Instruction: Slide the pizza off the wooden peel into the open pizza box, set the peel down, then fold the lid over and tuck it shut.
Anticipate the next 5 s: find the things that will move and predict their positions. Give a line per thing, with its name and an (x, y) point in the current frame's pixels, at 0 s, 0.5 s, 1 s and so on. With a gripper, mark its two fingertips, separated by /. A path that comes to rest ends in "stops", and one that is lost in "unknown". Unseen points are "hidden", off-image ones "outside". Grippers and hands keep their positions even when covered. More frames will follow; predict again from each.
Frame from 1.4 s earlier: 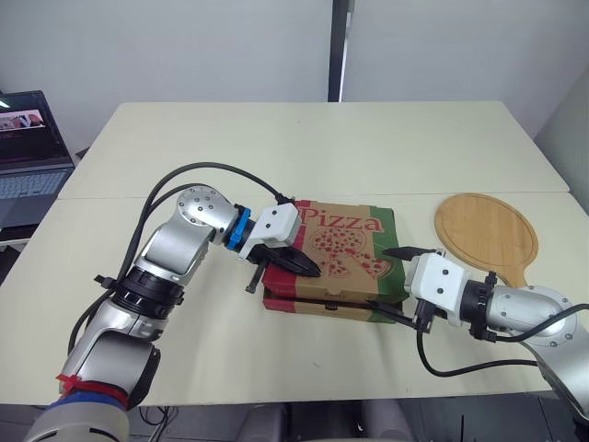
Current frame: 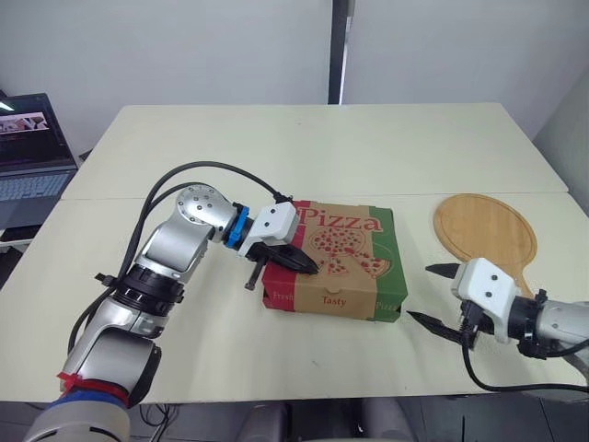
left gripper: (319, 269)/(317, 274) (318, 267)/(316, 272) (318, 267)/(315, 272) (319, 265)/(317, 270) (321, 263)/(319, 268) (323, 262)/(320, 267) (322, 262)/(319, 267) (322, 261)/(319, 265) (321, 257)/(319, 262) (320, 259)/(317, 265) (319, 266)/(316, 271)
right gripper: (424, 268)/(406, 311) (411, 274)/(407, 282) (399, 284)/(397, 289) (390, 274)/(386, 295) (381, 265)/(376, 301) (375, 256)/(367, 303) (376, 250)/(364, 297) (374, 261)/(366, 309) (376, 249)/(364, 297) (383, 248)/(370, 295) (395, 256)/(381, 301)

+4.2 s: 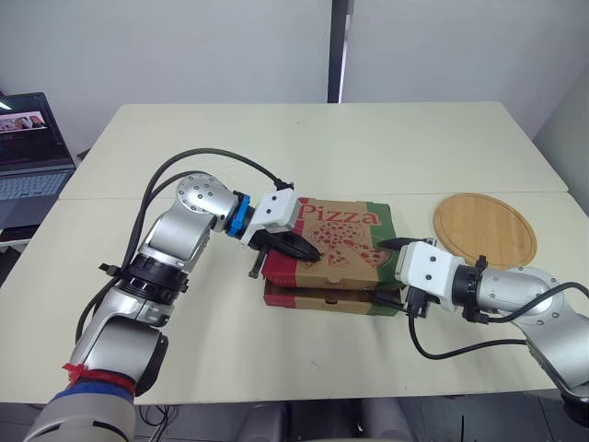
left gripper: (321, 255)/(318, 261) (320, 262)/(317, 267) (319, 266)/(316, 272) (306, 249)/(303, 254) (266, 265)/(263, 269) (263, 265)/(261, 269) (271, 259)/(269, 263) (279, 253)/(277, 257) (256, 257)/(254, 262) (226, 264)/(224, 269) (195, 272)/(193, 276)
right gripper: (376, 244)/(364, 292) (388, 251)/(374, 298) (394, 249)/(379, 290) (343, 257)/(340, 269) (324, 261)/(325, 266) (327, 260)/(328, 264) (332, 257)/(333, 262) (338, 255)/(339, 259) (385, 254)/(386, 259) (444, 254)/(445, 259) (502, 254)/(503, 259)

